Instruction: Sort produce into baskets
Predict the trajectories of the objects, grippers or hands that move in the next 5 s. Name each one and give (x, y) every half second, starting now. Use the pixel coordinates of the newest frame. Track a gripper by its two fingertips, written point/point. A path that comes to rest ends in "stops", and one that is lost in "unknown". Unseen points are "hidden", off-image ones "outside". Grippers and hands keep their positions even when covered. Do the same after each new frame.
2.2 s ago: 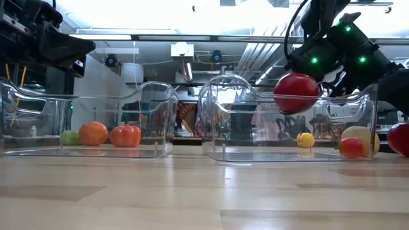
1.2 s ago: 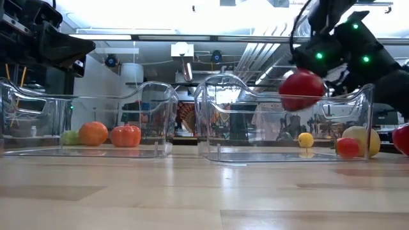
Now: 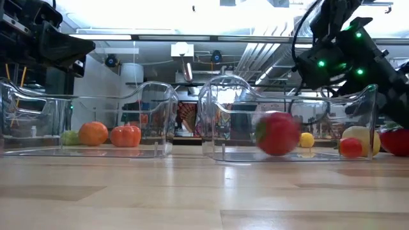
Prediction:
red pomegranate with green leaves: (277, 134) (290, 135) (278, 134) (300, 134) (270, 134) (259, 134) (273, 135) stops
dark red apple: (398, 140) (388, 138) (385, 138) (376, 139) (358, 139) (338, 139) stops
small red strawberry: (350, 148) (336, 147) (359, 147) (343, 146) (335, 146) (327, 146) stops
yellow mango: (360, 142) (361, 142) (376, 142) stops
clear plastic bin: (288, 123) (273, 123) (298, 125) (285, 124) (276, 124) (270, 124) stops
robot's right gripper: outside (385, 115)/(385, 115) (384, 114)/(384, 114) (395, 120)/(395, 120) (385, 137)/(385, 137) (345, 125)/(345, 125) (325, 102)/(325, 102) (327, 108)/(346, 110) (315, 120)/(340, 125) (326, 123)/(352, 126) (324, 135)/(349, 136)

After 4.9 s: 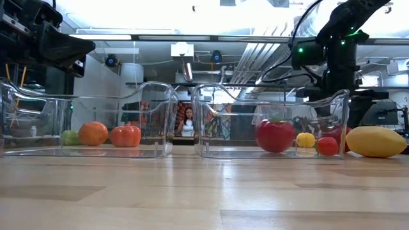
red pomegranate with green leaves: (275, 135) (273, 135) (273, 135) (273, 135) (272, 135) (273, 135) (274, 135) (284, 135) (290, 134) stops
dark red apple: (336, 139) (335, 139) (335, 139) (305, 97) (280, 61) (276, 58) (280, 79) (291, 117) (295, 135) (298, 135) (301, 135)
robot's left gripper: (93, 47)/(93, 47) (93, 47)/(93, 47) (93, 47)/(93, 47) (93, 47)/(93, 47) (93, 47)/(93, 47) (93, 47)/(93, 47) (93, 47)/(93, 47) (93, 47)/(93, 47) (93, 47)/(93, 47) (98, 8)/(98, 8) (133, 31)/(133, 30)
robot's right gripper: (324, 133)/(350, 134) (329, 142)/(356, 141) (329, 142)/(356, 141) (316, 109)/(332, 109) (273, 46)/(283, 61) (272, 45)/(282, 62) (276, 33)/(284, 56) (276, 31)/(285, 60) (268, 46)/(280, 65) (230, 51)/(245, 72) (227, 51)/(242, 71)

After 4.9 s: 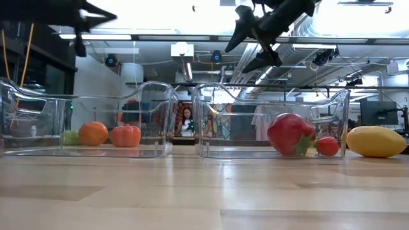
orange-red bell pepper: (125, 136) (125, 136) (125, 136) (125, 136) (125, 136) (125, 136) (124, 136) (128, 120) (126, 69) (112, 38) (111, 59)
robot's left gripper: (120, 18)/(120, 18) (145, 86)/(152, 78) (123, 122)/(134, 121) (124, 122)/(137, 121) (132, 121)/(145, 118) (122, 123)/(137, 120) (118, 133)/(136, 132) (113, 145)/(131, 146) (132, 77)/(143, 60) (119, 55)/(130, 33) (110, 87)/(113, 62)
robot's right gripper: (227, 53)/(242, 72) (241, 37)/(252, 59) (262, 51)/(273, 64) (260, 52)/(271, 64) (259, 52)/(271, 64) (255, 50)/(268, 63) (254, 50)/(267, 62) (254, 50)/(267, 62) (256, 52)/(269, 63) (256, 50)/(268, 61) (264, 48)/(271, 62)

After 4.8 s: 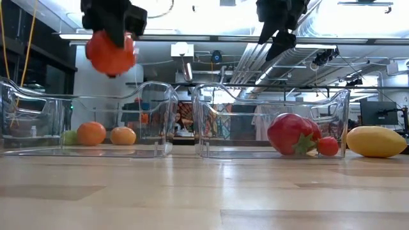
orange-red bell pepper: (111, 53) (111, 68) (138, 62) (177, 39) (155, 45) (97, 61) (135, 77) (148, 78) (160, 35) (158, 29) (127, 37)
robot's left gripper: (113, 78)/(120, 51) (111, 92)/(113, 70) (138, 90)/(140, 66) (188, 56)/(190, 27) (179, 58)/(180, 29) (110, 85)/(97, 57) (143, 96)/(143, 75) (151, 95)/(162, 75) (167, 78)/(173, 24) (167, 59)/(181, 19) (137, 55)/(128, 14)
robot's right gripper: (260, 45)/(268, 61) (266, 50)/(275, 64) (264, 53)/(275, 64) (264, 53)/(274, 64) (264, 53)/(274, 64) (263, 52)/(274, 64) (263, 52)/(274, 64) (263, 52)/(274, 64) (263, 52)/(274, 64) (265, 54)/(272, 63) (260, 56)/(244, 47)

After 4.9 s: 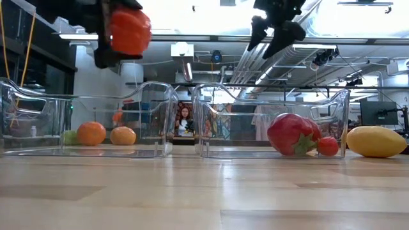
orange-red bell pepper: (130, 31) (119, 61) (117, 63) (128, 64) (110, 85) (85, 111) (65, 131) stops
clear plastic bin: (88, 122) (88, 122) (88, 122) (88, 122) (85, 122) (82, 122) stops
robot's left gripper: (141, 58)/(142, 13) (125, 76)/(118, 74) (130, 75)/(118, 65) (144, 74)/(132, 71) (152, 51)/(141, 43) (133, 45)/(119, 30) (134, 78)/(143, 59) (140, 93)/(153, 80) (108, 90)/(127, 91) (100, 106)/(121, 106) (84, 122)/(108, 124)
robot's right gripper: (263, 58)/(250, 52) (220, 9)/(224, 30) (148, 1)/(156, 39) (138, 32)/(154, 69) (134, 65)/(157, 100) (135, 13)/(145, 54) (219, 42)/(233, 60) (259, 50)/(277, 57) (260, 61)/(277, 66) (295, 94)/(314, 95) (263, 97)/(281, 115)

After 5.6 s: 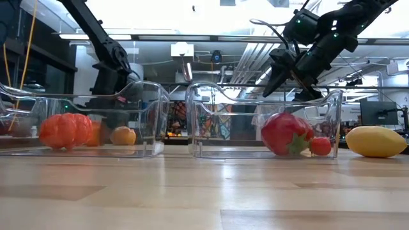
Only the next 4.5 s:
round orange: (93, 134) (107, 127) (180, 52) (210, 27) (224, 77) (244, 131) (248, 132) (251, 132) stops
robot's left gripper: (76, 139)/(98, 144) (99, 134)/(116, 136) (186, 68)/(195, 48) (223, 41)/(228, 16) (225, 73)/(231, 49) (186, 82)/(193, 69) (142, 83)/(143, 83) (128, 110)/(139, 107) (122, 115)/(133, 116) (128, 120)/(123, 125)
robot's right gripper: (263, 97)/(281, 115) (255, 79)/(270, 100) (257, 17)/(265, 43) (262, 26)/(273, 49) (262, 26)/(273, 49) (259, 22)/(270, 46) (250, 32)/(264, 51) (236, 50)/(251, 69) (233, 46)/(248, 67) (232, 44)/(247, 66)

